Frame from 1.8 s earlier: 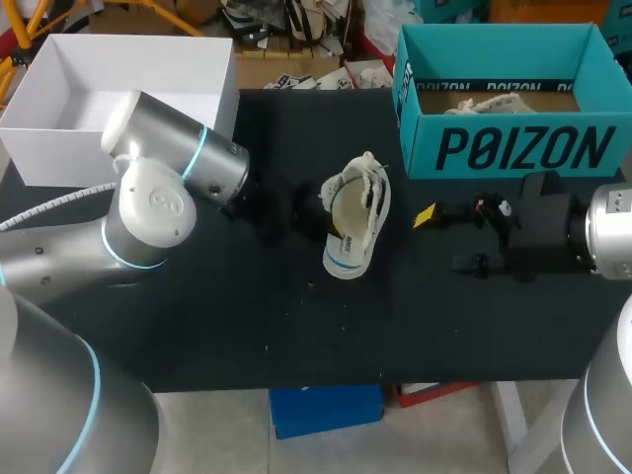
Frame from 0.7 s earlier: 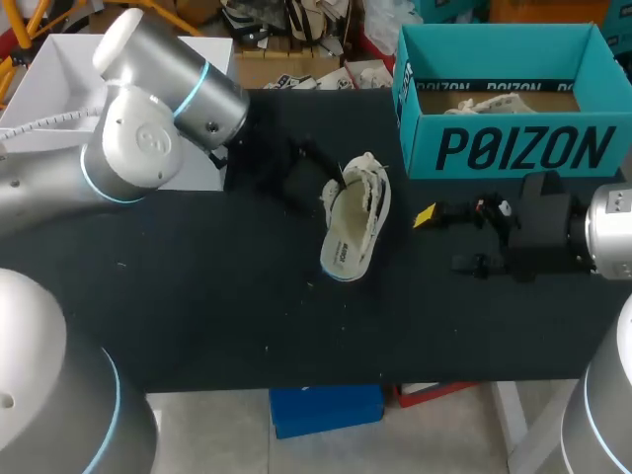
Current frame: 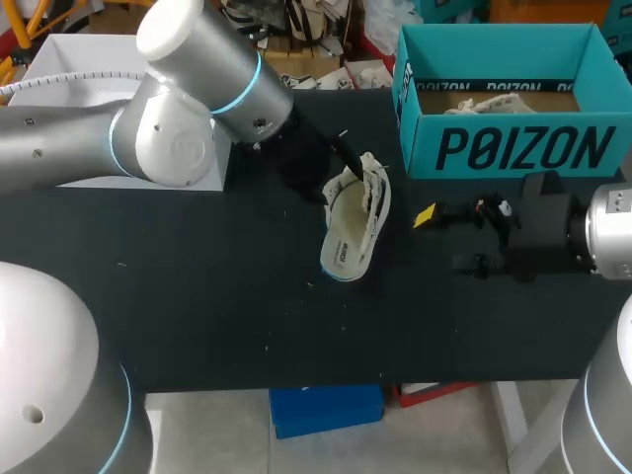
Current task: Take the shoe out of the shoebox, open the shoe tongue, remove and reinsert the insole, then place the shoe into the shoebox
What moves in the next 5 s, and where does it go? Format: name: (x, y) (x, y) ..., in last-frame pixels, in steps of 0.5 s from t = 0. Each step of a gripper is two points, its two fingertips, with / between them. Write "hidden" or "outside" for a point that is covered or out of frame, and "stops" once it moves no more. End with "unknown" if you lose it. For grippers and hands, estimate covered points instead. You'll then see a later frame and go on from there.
robot's left gripper: (362, 179)/(331, 200) (373, 169)/(344, 189) (379, 167)/(352, 185) (376, 178)/(375, 178) (373, 168)/(372, 168) (368, 169)/(368, 169) (376, 165)/(358, 181) (354, 183)/(317, 212) (350, 210)/(314, 238) (350, 225)/(333, 237) (353, 227)/(338, 236)

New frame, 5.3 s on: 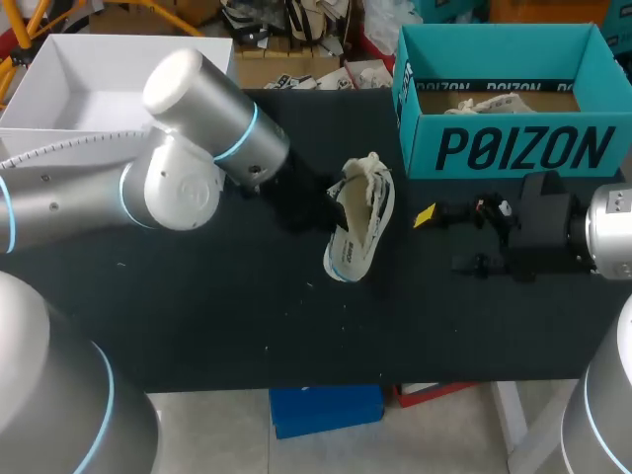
white insole with blue underside: (351, 228) (341, 230) (333, 231) (330, 229) (340, 226) (350, 223) (352, 225) stops
robot's left gripper: (348, 230)/(346, 231) (345, 229)/(344, 230) (329, 232)/(328, 234) (326, 231)/(325, 232) (340, 225)/(340, 227) (347, 225)/(346, 227) (350, 225)/(350, 227) (338, 207)/(333, 238) (305, 188)/(287, 233) (320, 169)/(294, 211) (327, 171)/(296, 211)
robot's right gripper: (418, 223)/(446, 261) (418, 223)/(446, 261) (416, 196)/(441, 233) (398, 187)/(421, 223) (373, 191)/(395, 223) (361, 199)/(375, 219) (366, 207)/(367, 209) stops

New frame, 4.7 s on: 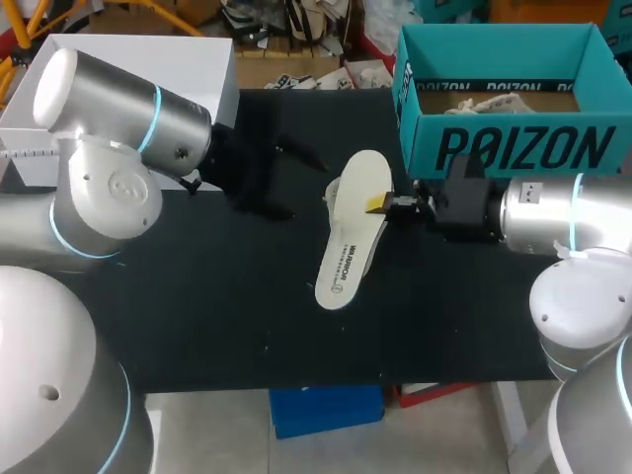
robot's left gripper: (327, 170)/(298, 211) (324, 165)/(297, 209) (351, 151)/(329, 197) (374, 154)/(350, 197) (389, 166)/(365, 203) (378, 180)/(374, 187) (371, 174)/(371, 175) (362, 163)/(362, 164) (356, 160)/(356, 161) (352, 154)/(352, 155) (360, 141)/(361, 163)

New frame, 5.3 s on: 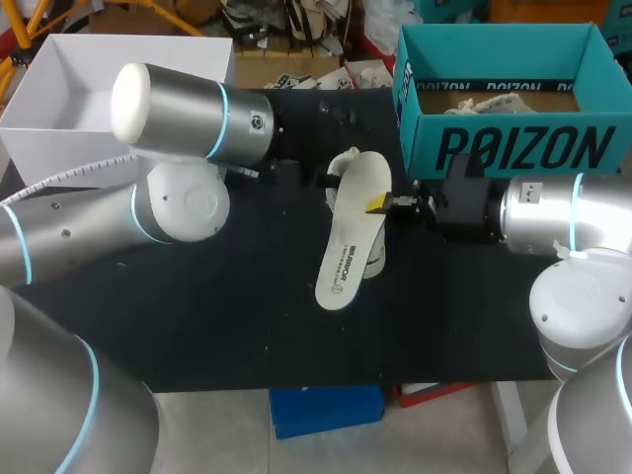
robot's left gripper: (368, 130)/(364, 176) (333, 157)/(331, 209) (312, 163)/(309, 216) (314, 166)/(308, 217) (311, 176)/(312, 220) (319, 180)/(316, 217) (329, 190)/(327, 225) (328, 188)/(328, 224) (338, 197)/(341, 224) (352, 209)/(354, 221) (349, 215)/(351, 224)

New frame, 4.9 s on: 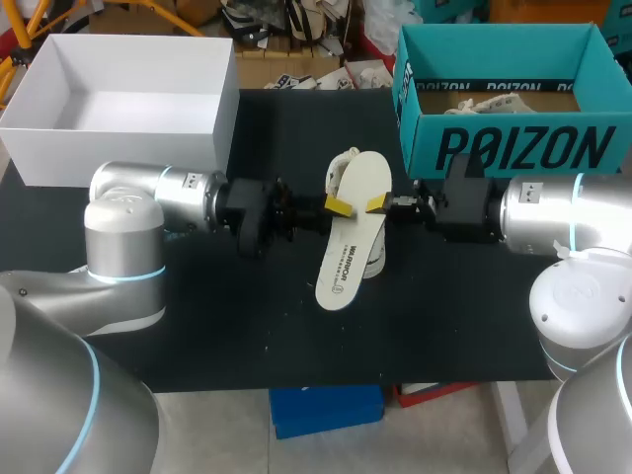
white insole with blue underside: (354, 228) (354, 228) (355, 227) (351, 233) (351, 246) (357, 251) (363, 242) (366, 233) (366, 226) stops
robot's left gripper: (350, 214)/(352, 223) (351, 222)/(352, 224) (351, 219)/(351, 220) (344, 227)/(343, 229) (343, 237)/(342, 239) (348, 249)/(346, 251) (361, 237)/(360, 238) (359, 229)/(357, 230) (360, 220)/(358, 221) (359, 217)/(358, 218) (375, 217)/(359, 229)
robot's right gripper: (367, 208)/(368, 209) (368, 208)/(368, 209) (369, 204)/(384, 226) (395, 214)/(421, 249) (414, 225)/(443, 261) stops

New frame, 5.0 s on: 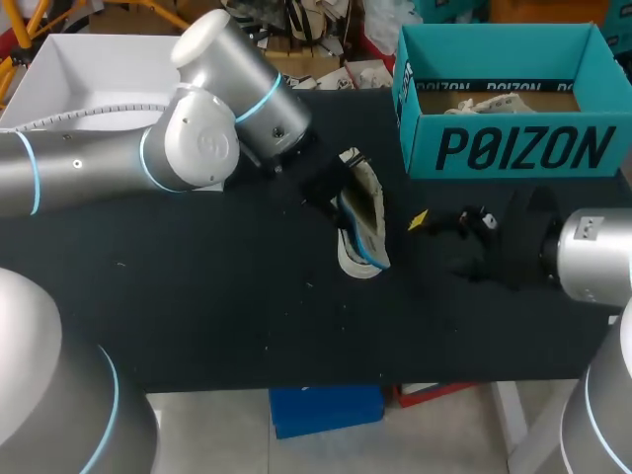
white insole with blue underside: (364, 228) (363, 229) (362, 225) (364, 219) (368, 212) (369, 213) (369, 214) (368, 216) (363, 227) (358, 235) (359, 233)
robot's left gripper: (375, 217)/(359, 229) (361, 237)/(359, 238) (358, 233)/(357, 234) (361, 225)/(359, 226) (366, 220)/(365, 221) (366, 224)/(365, 225) (364, 230)/(362, 231) (369, 222)/(368, 223) (362, 234)/(361, 235) (359, 230)/(346, 244) (350, 237)/(349, 237)

